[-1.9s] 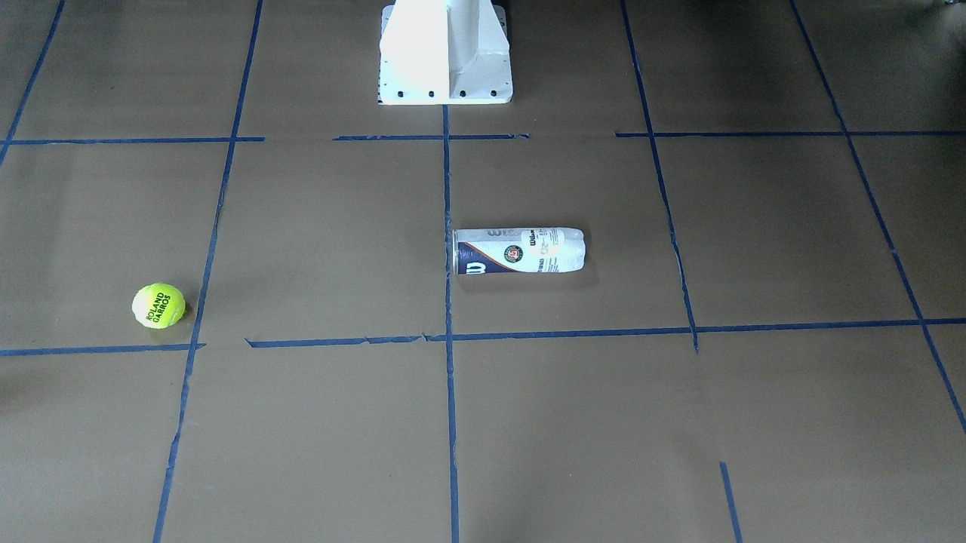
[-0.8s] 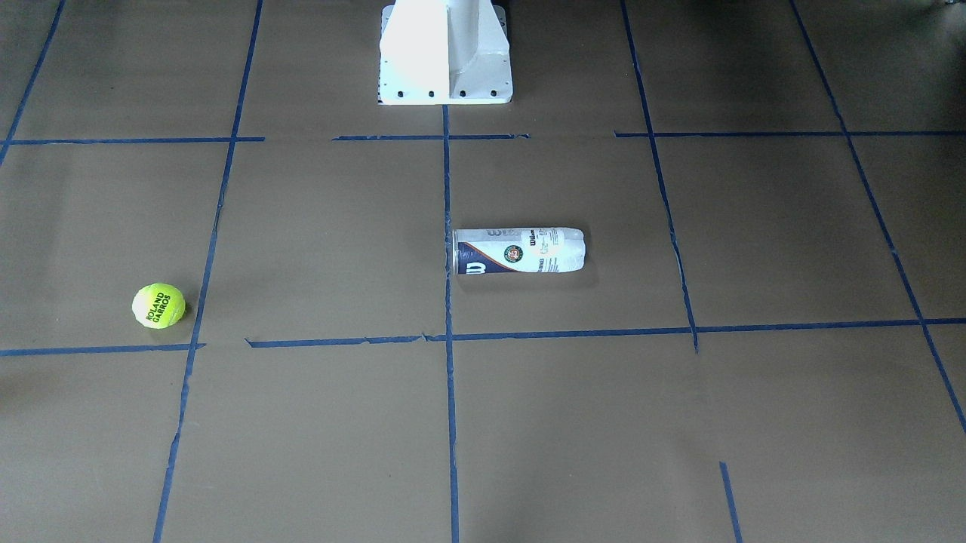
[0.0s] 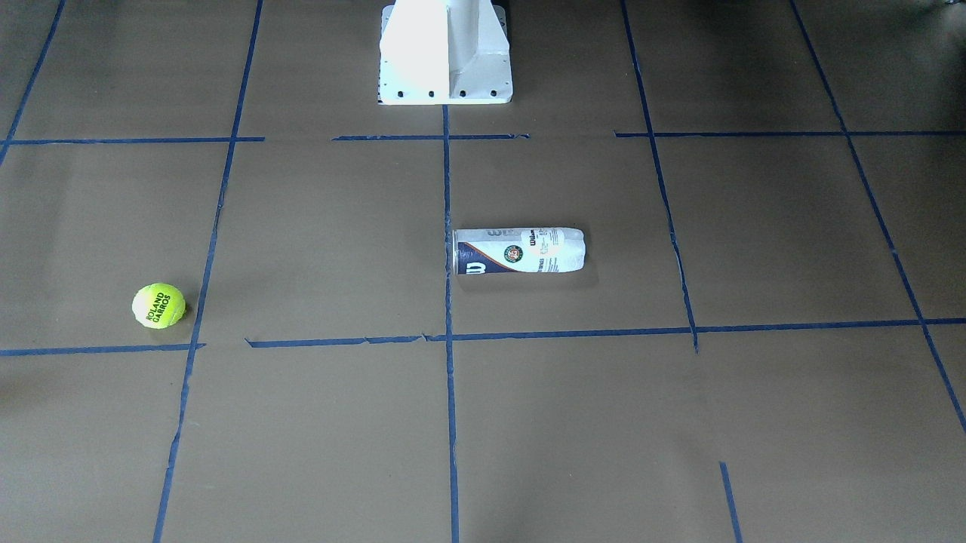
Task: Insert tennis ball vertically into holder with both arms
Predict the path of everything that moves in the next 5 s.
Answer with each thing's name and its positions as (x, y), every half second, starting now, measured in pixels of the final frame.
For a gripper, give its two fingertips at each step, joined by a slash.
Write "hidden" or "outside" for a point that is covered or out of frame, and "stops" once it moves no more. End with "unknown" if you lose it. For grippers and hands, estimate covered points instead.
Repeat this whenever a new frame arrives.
robot's left gripper: outside outside/(936, 154) (883, 211)/(833, 176) (735, 241)/(690, 194) (599, 245)/(562, 199) (511, 253)/(480, 209) (478, 262)/(457, 217) (465, 257)/(456, 215) (462, 259)/(460, 219) (471, 264)/(469, 225) (474, 267)/(472, 228)

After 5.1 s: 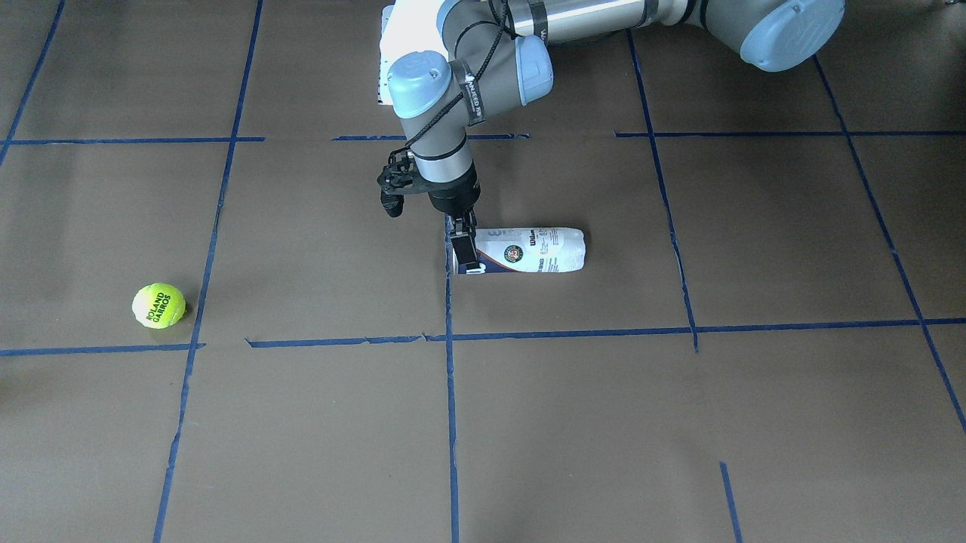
white tennis ball can: (519, 250) (519, 251) (519, 252) (495, 247) (456, 238) (434, 224) (424, 205) (425, 202) (435, 209) (444, 216) (445, 216)
robot's left gripper: (475, 267)/(472, 229) (476, 275)/(474, 237) (481, 280)/(479, 245) (473, 277)/(473, 247) (433, 272)/(426, 243) (391, 250)/(369, 218) (408, 228)/(376, 193) (436, 222)/(402, 190) (449, 230)/(414, 200) stops

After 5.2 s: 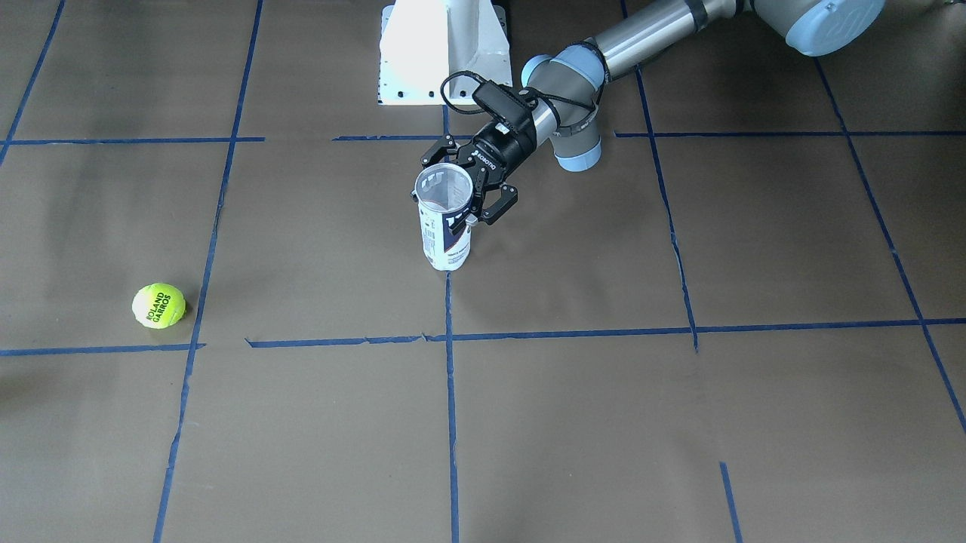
yellow tennis ball with black print: (159, 305) (159, 305) (159, 305) (159, 305) (159, 305) (159, 305) (160, 305) (161, 306) (208, 296) (284, 248) (378, 170)
robot's right gripper: outside (58, 272)/outside (124, 291)/(60, 304) (152, 292)/(93, 304) (172, 293)/(114, 306) (180, 298)/(123, 310) (185, 306)/(128, 318) (186, 311)/(146, 318) (233, 307)/(192, 314) (309, 257)/(266, 263) (408, 176)/(366, 182)

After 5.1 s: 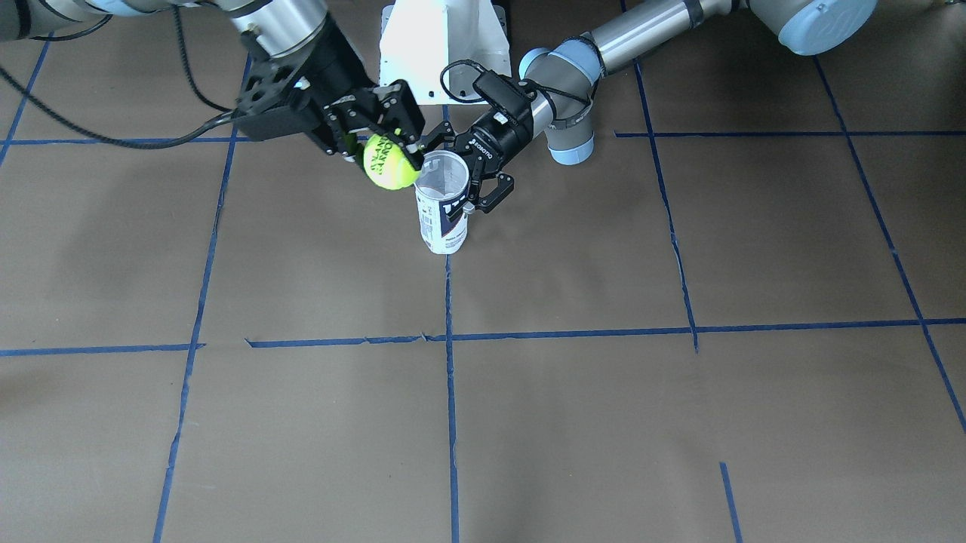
yellow tennis ball with black print: (391, 160) (415, 147) (423, 149) (430, 150) (435, 161) (438, 178) (441, 195) hidden hidden hidden hidden
robot's left gripper: (446, 219)/(410, 187) (447, 218)/(411, 185) (447, 217)/(410, 183) (446, 216)/(410, 182) (446, 216)/(409, 181) (446, 216)/(409, 181) (447, 215)/(410, 181) (454, 212)/(416, 176) (452, 207)/(414, 169) stops
robot's right gripper: (418, 168)/(376, 175) (454, 148)/(411, 152) (456, 153)/(414, 156) (458, 160)/(416, 162) (459, 162)/(417, 164) (466, 157)/(408, 160) (462, 159)/(403, 163) (378, 206)/(314, 210) (254, 291)/(182, 295) (91, 374)/(9, 385) outside

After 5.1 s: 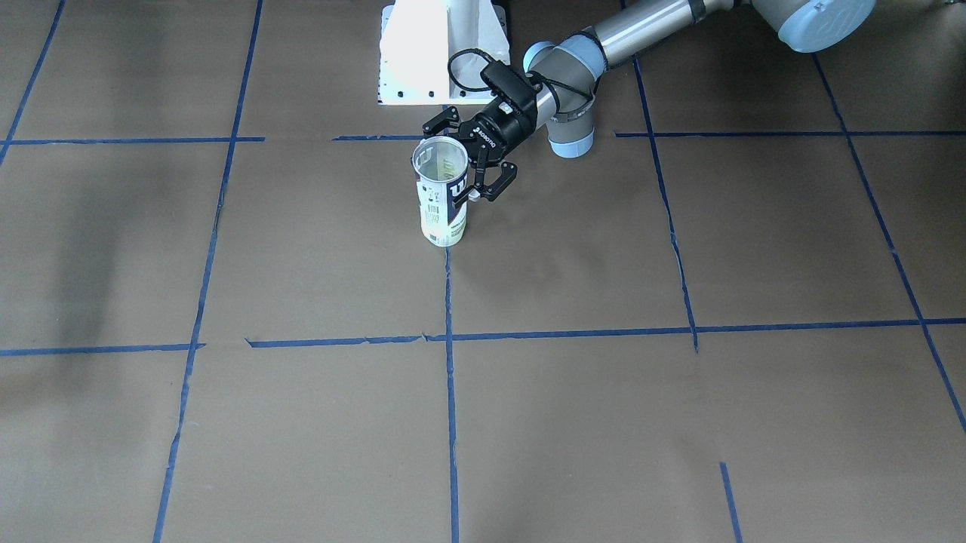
plain yellow tennis ball: hidden hidden hidden hidden hidden hidden hidden (165, 268) (283, 201) (390, 143) (413, 141)
robot's right gripper: outside outside outside outside outside outside outside (175, 285)/(124, 292) (345, 183)/(300, 185) (421, 141)/(378, 145) (451, 141)/(407, 144)

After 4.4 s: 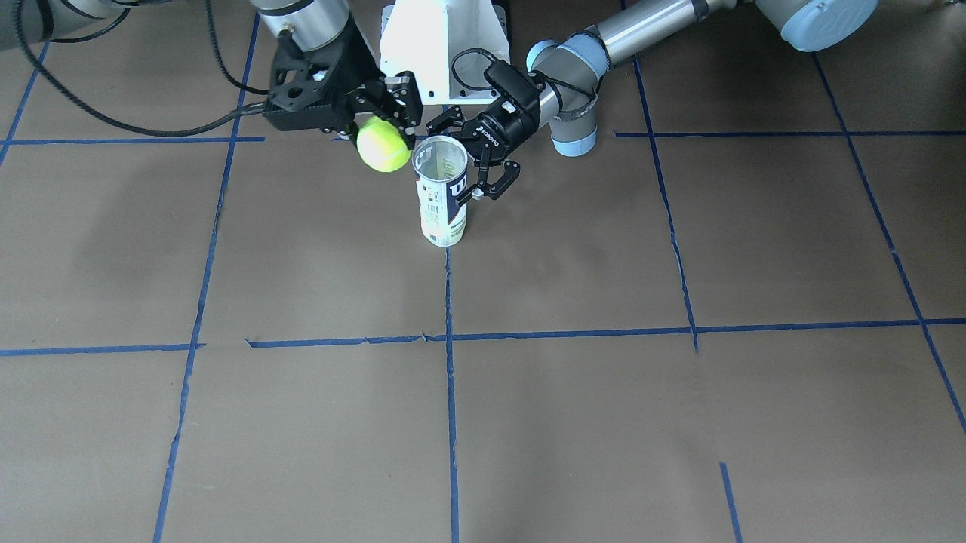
plain yellow tennis ball: (385, 143) (408, 142) (431, 140) (434, 158) (437, 175) (439, 189) stops
robot's left gripper: (455, 204)/(417, 166) (454, 203)/(416, 165) (455, 203)/(416, 165) (454, 203)/(416, 165) (455, 203)/(417, 165) (457, 194)/(418, 154) (489, 160)/(448, 116) (488, 120)/(445, 70) (528, 181)/(471, 139) (610, 261)/(542, 231) (773, 337)/(697, 318)
robot's right gripper: (411, 146)/(367, 150) (448, 140)/(404, 143) (457, 143)/(414, 146) (462, 143)/(413, 147) (465, 142)/(407, 146) (452, 155)/(388, 159) (394, 195)/(325, 198) (263, 239)/(190, 244) (122, 278)/(40, 287) outside outside

